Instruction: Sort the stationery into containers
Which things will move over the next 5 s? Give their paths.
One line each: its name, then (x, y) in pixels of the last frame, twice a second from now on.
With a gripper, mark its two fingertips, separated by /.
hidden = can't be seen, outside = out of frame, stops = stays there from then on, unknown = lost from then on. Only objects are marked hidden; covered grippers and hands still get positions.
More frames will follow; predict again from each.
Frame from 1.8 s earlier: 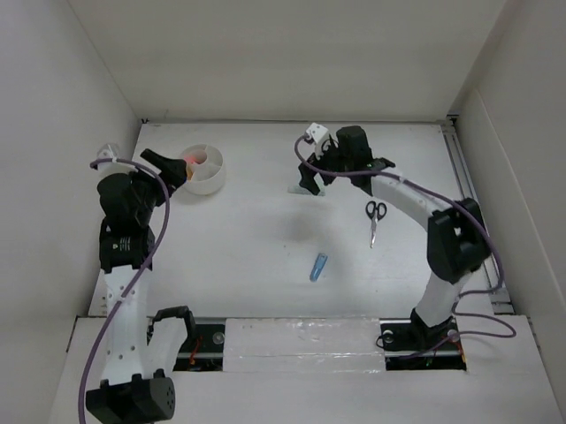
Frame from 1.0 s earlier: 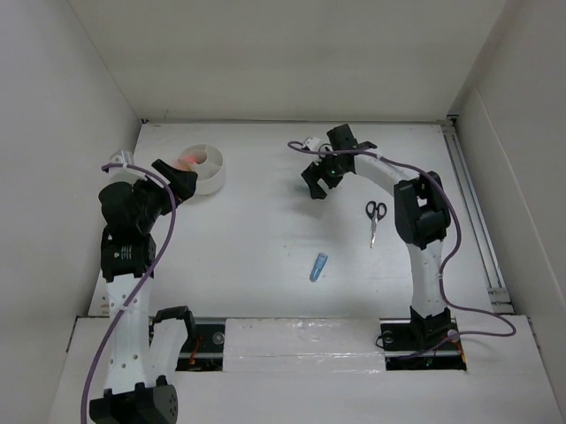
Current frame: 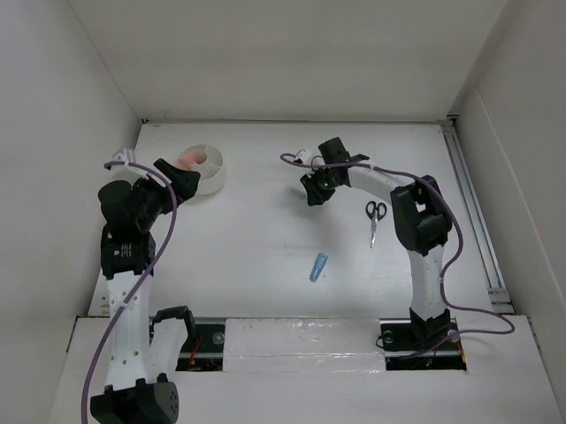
green highlighter: (304, 195) (270, 183) (224, 196) (207, 193) (186, 185) (176, 172) (165, 158) (168, 159) (171, 161) stops
robot's left gripper: (173, 187)/(198, 173) (199, 189)/(219, 179) (199, 189)/(218, 178) (207, 184)/(208, 183) (170, 165)/(172, 163) (145, 138)/(148, 135) (151, 145)/(154, 143) (159, 144)/(162, 142) (163, 144)/(165, 142) stops
robot's right gripper: (309, 204)/(312, 200) (276, 197)/(281, 194) (230, 206)/(234, 202) (211, 211)/(215, 207) (232, 224)/(253, 206) (278, 225)/(299, 203) (299, 227)/(320, 205) (303, 229)/(323, 205) (303, 232)/(321, 206) (304, 233)/(322, 206) (305, 238)/(322, 211)

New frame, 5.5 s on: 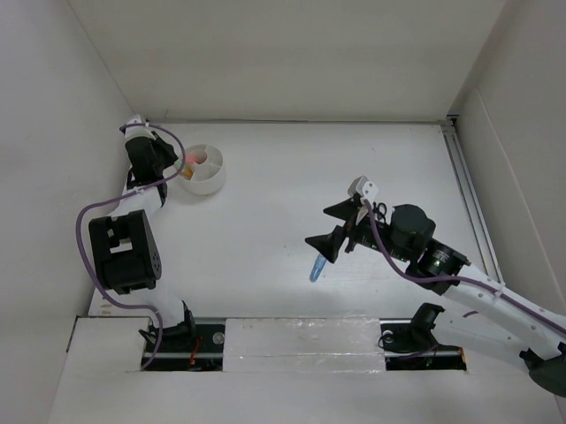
green highlighter: (175, 163) (180, 165) (186, 168) stops
blue utility cutter: (318, 267) (318, 267) (318, 267) (318, 267) (318, 267) (318, 267) (319, 267) (320, 269) (307, 252) (277, 209) (248, 185)
robot's left gripper: (166, 148)/(169, 146) (172, 147)/(175, 146) (166, 149)/(178, 144) (121, 131)/(145, 106) (104, 130)/(130, 107) (159, 195)/(185, 177) (166, 194)/(192, 179) (167, 194)/(194, 179) (177, 191)/(202, 180) (204, 195)/(224, 192) (219, 198)/(233, 202)
robot's right gripper: (305, 238)/(323, 211) (305, 238)/(323, 211) (305, 239)/(322, 211) (309, 224)/(333, 205) (321, 229)/(350, 229) (311, 245)/(339, 247) (311, 254)/(336, 257) (319, 259)/(326, 260) (310, 252)/(318, 253) (286, 171)/(294, 172) (244, 171)/(252, 170)

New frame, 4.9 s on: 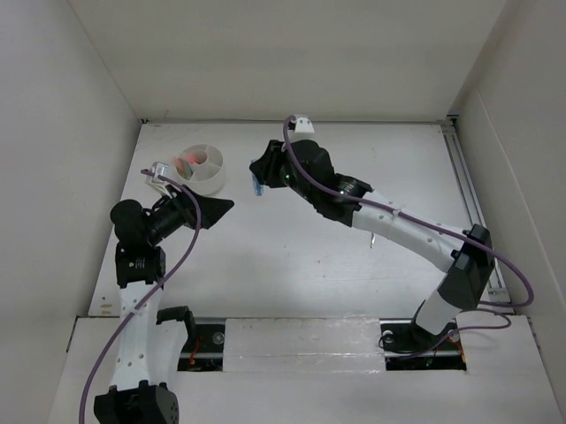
blue utility cutter: (256, 178) (236, 188) (221, 194) (213, 200) (214, 202) (217, 203) (221, 204) (220, 206) (218, 207) (209, 196) (180, 145)
robot's left gripper: (217, 198)/(232, 200) (222, 199)/(234, 202) (222, 200)/(233, 203) (226, 203)/(229, 203) (225, 203)/(228, 203) (221, 205)/(227, 204) (221, 206)/(227, 205) (224, 207)/(226, 206) (222, 208)/(223, 208) (216, 200)/(217, 200) (178, 141)/(179, 140)
robot's right gripper: (253, 164)/(261, 164) (230, 177)/(239, 176) (209, 187)/(217, 185) (206, 191)/(214, 189) (206, 192)/(214, 189) (209, 194)/(217, 191) (215, 196)/(224, 193) (213, 198)/(222, 195) (210, 200)/(219, 197) (195, 209)/(226, 197) (262, 197)/(291, 189)

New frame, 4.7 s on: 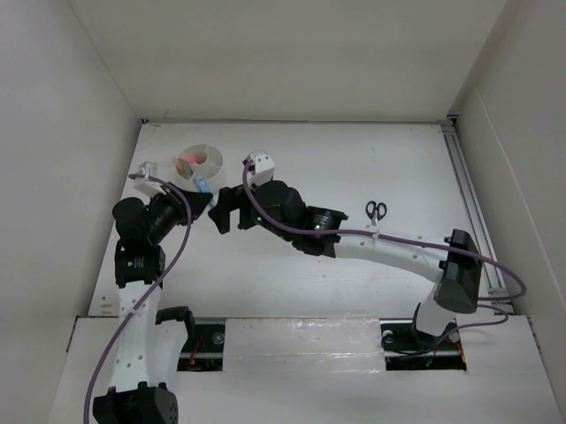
blue utility cutter: (205, 193) (178, 133) (202, 138) hidden hidden hidden hidden hidden hidden hidden hidden
robot's left gripper: (208, 193)/(209, 193) (176, 121)/(178, 120) (204, 144)/(206, 144) (210, 152)/(213, 152) (210, 156)/(212, 158) (211, 168)/(213, 170) (210, 168)/(212, 169) (216, 157)/(218, 159) (217, 164)/(219, 165) (208, 164)/(210, 166) (204, 169)/(206, 171)
robot's right gripper: (211, 210)/(241, 198) (281, 193)/(311, 183) (307, 200)/(336, 188) (311, 206)/(338, 191) (312, 208)/(338, 192) (312, 209)/(338, 192) (311, 211)/(337, 195) (312, 210)/(338, 194) (316, 213)/(341, 196) (316, 217)/(340, 199) (316, 218)/(339, 200)

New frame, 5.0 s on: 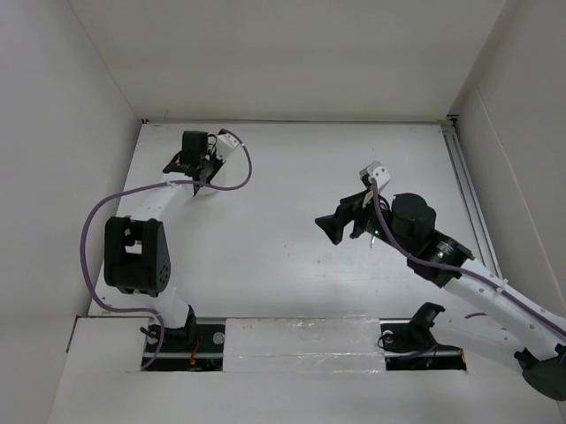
robot's left gripper: (205, 170)/(207, 171) (202, 165)/(204, 167) (203, 171)/(205, 172) (202, 172)/(204, 174) (199, 170)/(206, 174) (195, 151)/(206, 157) (187, 128)/(224, 131) (174, 160)/(206, 153) stops
robot's right gripper: (316, 218)/(339, 200) (315, 218)/(339, 200) (316, 218)/(339, 200) (316, 218)/(340, 200) (316, 218)/(340, 200) (316, 218)/(340, 200) (340, 200)/(369, 198) (386, 205)/(412, 216) (387, 206)/(406, 213) (382, 205)/(399, 211) (386, 212)/(401, 216)

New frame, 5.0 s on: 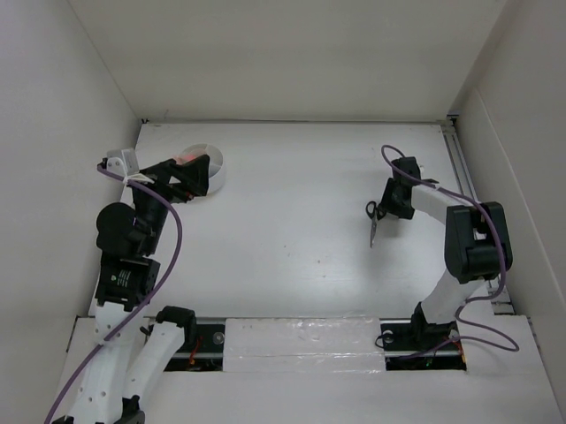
black-handled scissors: (375, 220) (377, 220) (377, 220) (354, 203) (305, 190) (273, 192) (251, 195) (246, 183) (234, 142) (213, 119) (205, 123)
robot's left gripper: (174, 158)/(207, 154) (174, 158)/(207, 153) (177, 158)/(210, 154) (243, 167)/(263, 172) (262, 179)/(270, 189) (260, 182)/(271, 190) (257, 182)/(269, 187) (263, 182)/(264, 183) (253, 147)/(254, 147) (210, 111)/(212, 111) (202, 104)/(205, 104)
robot's right gripper: (386, 212)/(401, 216) (393, 212)/(393, 212) (393, 212)/(393, 212) (371, 182)/(371, 182) (311, 173)/(311, 173) (282, 166)/(282, 166) (260, 172)/(260, 172) (262, 174)/(262, 174) (266, 181)/(298, 169) (323, 207)/(353, 195) (326, 224)/(354, 211)

